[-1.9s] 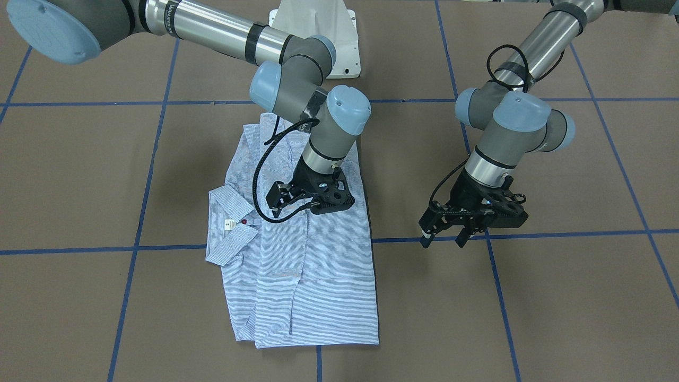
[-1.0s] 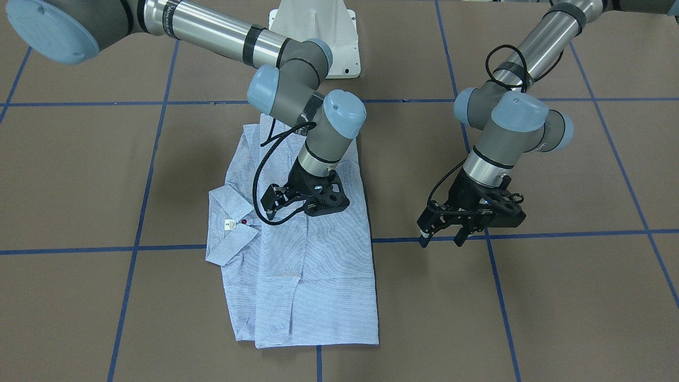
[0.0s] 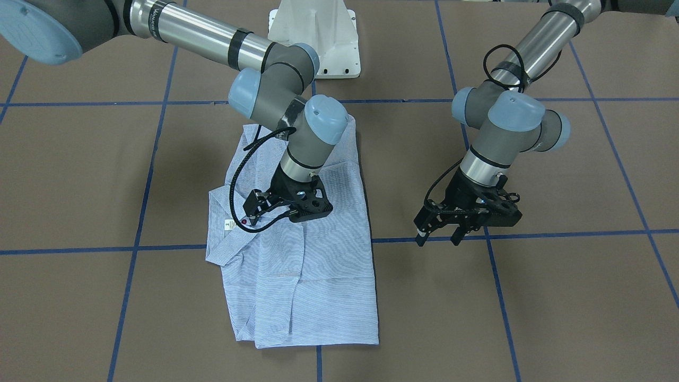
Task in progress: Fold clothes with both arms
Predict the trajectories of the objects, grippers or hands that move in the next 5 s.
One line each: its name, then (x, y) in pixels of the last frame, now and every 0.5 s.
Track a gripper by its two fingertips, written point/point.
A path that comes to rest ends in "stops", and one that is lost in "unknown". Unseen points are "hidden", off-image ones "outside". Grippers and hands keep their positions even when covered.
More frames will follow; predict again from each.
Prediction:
robot's left gripper: (451, 245)/(418, 245) (446, 243)/(414, 243) (443, 242)/(411, 242) (439, 240)/(406, 240) (433, 220)/(401, 217) (409, 161)/(378, 157) (375, 132)/(346, 131) (363, 123)/(334, 125) (358, 129)/(333, 131) (353, 131)/(338, 133) (352, 130)/(340, 132)
robot's right gripper: (279, 217)/(244, 224) (249, 211)/(212, 219) (212, 215)/(174, 223) (193, 222)/(151, 232) (216, 198)/(173, 211) (227, 150)/(183, 161) (226, 121)/(182, 131) (235, 115)/(192, 125) stops

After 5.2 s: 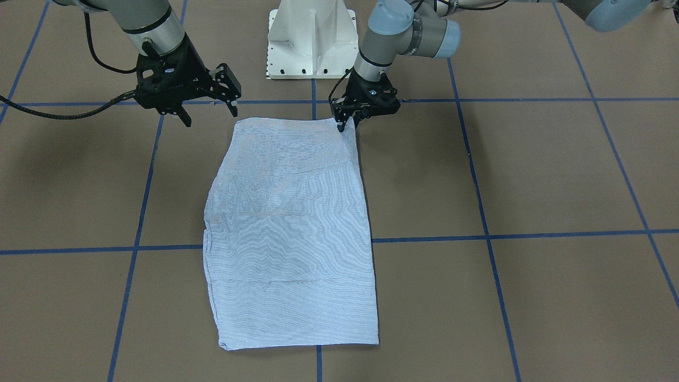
robot's right gripper: (235, 115)/(192, 125) (234, 116)/(192, 125) (235, 115)/(193, 125) (250, 113)/(209, 117) (255, 114)/(219, 112) (261, 115)/(229, 108) (266, 124)/(236, 116) (269, 126)/(239, 118) (265, 130)/(234, 121) stops

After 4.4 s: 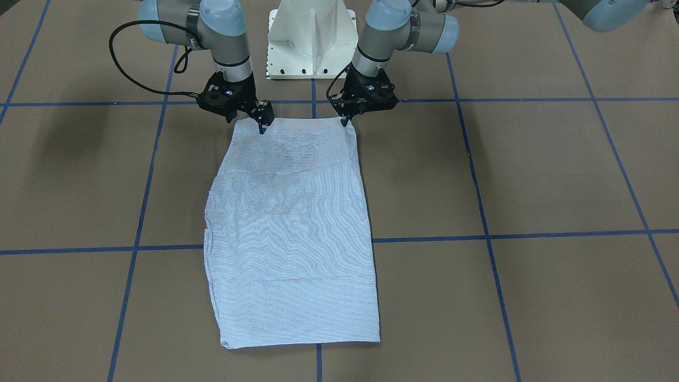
robot's left gripper: (344, 125)/(344, 125) (344, 125)/(344, 125) (344, 125)/(344, 125) (344, 125)/(343, 125) (343, 124)/(343, 124) (342, 124)/(342, 124) (342, 123)/(341, 123) (342, 123)/(341, 123) (341, 123)/(341, 123) (340, 118)/(339, 118) (339, 100)/(338, 100)
robot's right gripper: (262, 133)/(232, 123) (262, 134)/(232, 123) (262, 133)/(233, 123) (261, 133)/(235, 124) (260, 133)/(233, 123) (259, 133)/(232, 124) (256, 133)/(238, 127) (251, 132)/(245, 130) (252, 131)/(251, 131) (254, 127)/(253, 127) (257, 103)/(256, 102)

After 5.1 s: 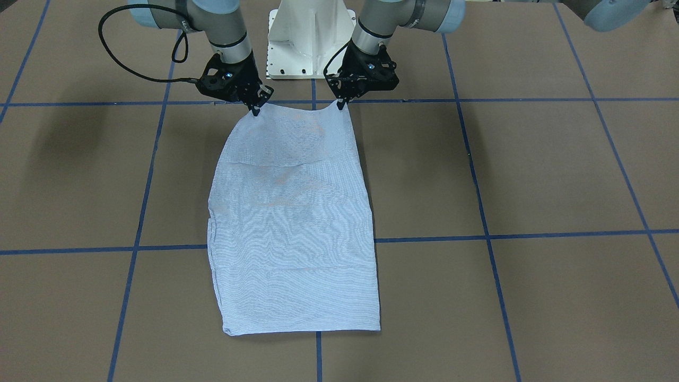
light blue striped shirt: (294, 224) (292, 185) (290, 150) (291, 153) (291, 170) (291, 179) (291, 187) stops
robot's left gripper: (338, 97)/(337, 97) (339, 64)/(338, 64) (342, 40)/(342, 40) (345, 56)/(344, 56) (346, 108)/(345, 108) (354, 158)/(353, 158) (350, 178)/(350, 178) (352, 181)/(351, 181) (353, 190)/(352, 190) (353, 195)/(351, 195) (380, 203)/(352, 204)
robot's right gripper: (257, 98)/(256, 97) (252, 60)/(252, 60) (249, 52)/(248, 52) (245, 80)/(244, 80) (238, 115)/(237, 114) (228, 157)/(227, 156) (237, 178)/(236, 178) (241, 187)/(240, 187) (245, 202)/(244, 201) (245, 205)/(242, 203) (256, 209)/(226, 199)

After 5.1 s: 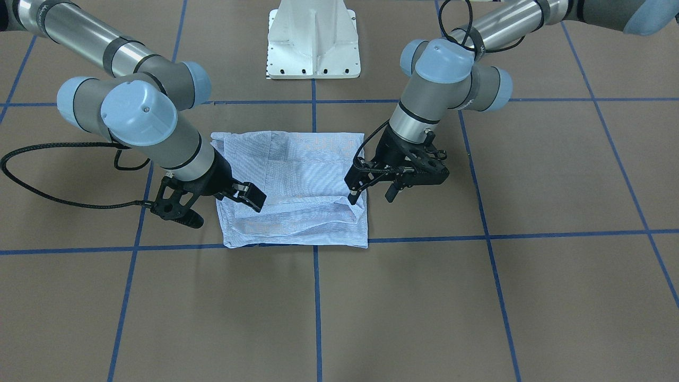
robot's left gripper: (383, 202)/(353, 204) (399, 199)/(364, 200) (422, 197)/(386, 198) (437, 201)/(400, 202) (448, 199)/(412, 200) (454, 200)/(418, 201) (480, 206)/(441, 205) (596, 222)/(550, 212) outside outside outside
robot's right gripper: (258, 209)/(225, 198) (280, 191)/(244, 185) (312, 172)/(275, 173) (334, 189)/(297, 193) (340, 213)/(303, 217) (341, 240)/(302, 244) (301, 260)/(256, 265) (172, 262)/(116, 271) outside outside outside

